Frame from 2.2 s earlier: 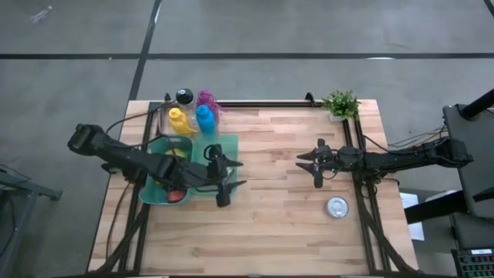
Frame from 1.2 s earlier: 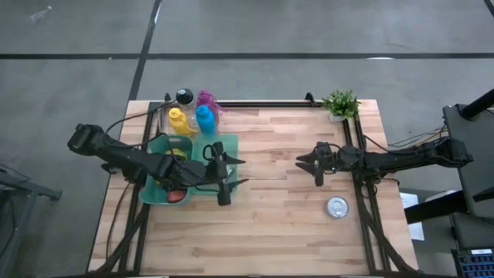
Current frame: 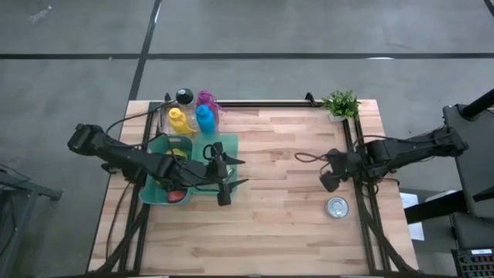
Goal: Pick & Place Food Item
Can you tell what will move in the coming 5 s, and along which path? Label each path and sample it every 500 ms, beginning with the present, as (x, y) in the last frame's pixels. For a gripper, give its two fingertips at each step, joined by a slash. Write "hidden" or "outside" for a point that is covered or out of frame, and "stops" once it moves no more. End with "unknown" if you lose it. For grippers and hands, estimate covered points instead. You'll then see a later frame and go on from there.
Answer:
silver tin can: (337, 207) (337, 207) (337, 207) (337, 207) hidden (321, 196) (304, 185) (290, 174) (275, 165) (269, 164) (264, 165)
robot's right gripper: (323, 183)/(327, 180) (334, 201)/(339, 198) (335, 212)/(341, 209) (334, 210)/(340, 207) (329, 208)/(335, 204) (317, 196)/(322, 192) (302, 189)/(307, 184) (286, 177)/(290, 173) (275, 168)/(279, 163) (259, 157)/(263, 152) (254, 153)/(258, 148)

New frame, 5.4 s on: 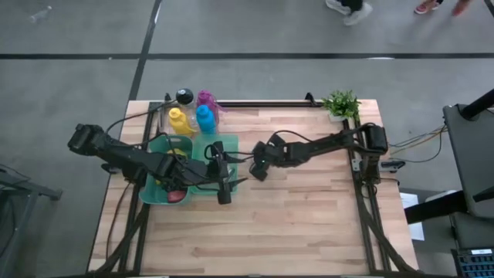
robot's right gripper: (256, 159)/(260, 153) (256, 171)/(259, 165) (257, 169)/(259, 163) (269, 165)/(270, 158) (283, 174)/(282, 167) (294, 171)/(292, 163) (299, 171)/(297, 163) stops

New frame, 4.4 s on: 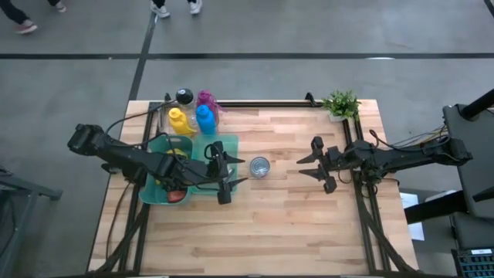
robot's left gripper: (245, 161)/(248, 178) (246, 161)/(249, 177) (251, 161)/(255, 177) (254, 152)/(260, 163) (260, 158)/(267, 167) (258, 157)/(266, 164) (256, 154)/(264, 162) (258, 151)/(264, 162) (259, 151)/(265, 162) (261, 149)/(266, 161) (260, 152)/(263, 165)
robot's right gripper: (299, 172)/(296, 164) (299, 172)/(296, 164) (299, 172)/(296, 164) (299, 172)/(296, 164) (300, 176)/(297, 168) (299, 177)/(296, 169) (299, 176)/(296, 169) (296, 178)/(294, 170) (296, 177)/(293, 170) (289, 174)/(289, 167) (287, 169)/(288, 162)

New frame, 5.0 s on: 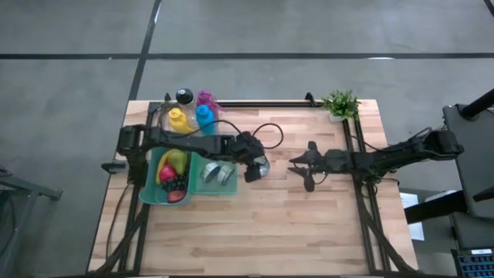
robot's left gripper: (260, 152)/(263, 165) (250, 155)/(253, 168) (251, 156)/(254, 168) (251, 156)/(253, 168) (252, 160)/(254, 172) (254, 161)/(255, 173) (254, 161)/(256, 173) (255, 152)/(257, 164) (252, 149)/(255, 162) stops
robot's right gripper: (287, 169)/(288, 162) (281, 171)/(283, 165) (274, 176)/(275, 169) (271, 174)/(272, 167) (270, 173)/(272, 166) (267, 172)/(268, 165) (264, 175)/(264, 168) (265, 173)/(266, 166) (263, 172)/(264, 165) (259, 169)/(260, 162) (261, 165)/(262, 159)

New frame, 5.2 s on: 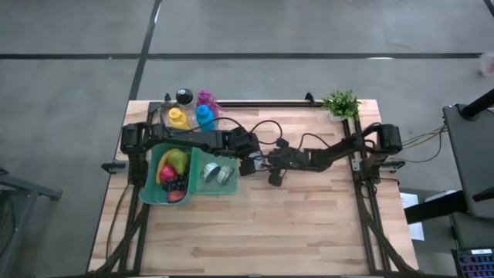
silver tin can: (257, 161) (261, 161) (262, 161) (264, 161) (266, 161) (267, 161) (267, 159) (268, 158) (273, 158) stops
robot's left gripper: (250, 146)/(254, 158) (250, 146)/(253, 158) (250, 146)/(253, 158) (251, 150)/(254, 162) (251, 152)/(253, 164) (251, 156)/(253, 167) (254, 154)/(257, 165) (255, 153)/(258, 165) stops
robot's right gripper: (261, 165)/(263, 158) (268, 165)/(270, 159) (270, 166)/(272, 160) (271, 165)/(273, 159) (272, 165)/(274, 158) (272, 165)/(274, 158) (273, 165)/(275, 158) (272, 165)/(275, 158) (279, 162)/(282, 155) (286, 155)/(289, 149) (284, 155)/(287, 150)

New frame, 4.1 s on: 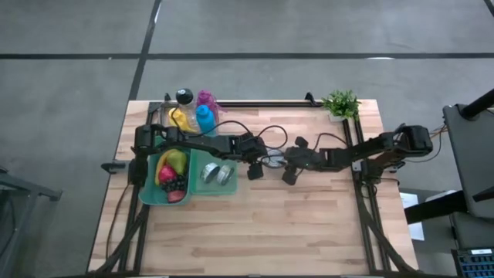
robot's right gripper: (278, 162)/(280, 155) (286, 155)/(290, 149) (285, 156)/(289, 150) (285, 155)/(289, 149) (283, 153)/(287, 148) (281, 156)/(284, 150) (276, 159)/(280, 154) (276, 159)/(280, 154) (276, 159)/(280, 154) (279, 155)/(282, 150) (279, 156)/(283, 151)

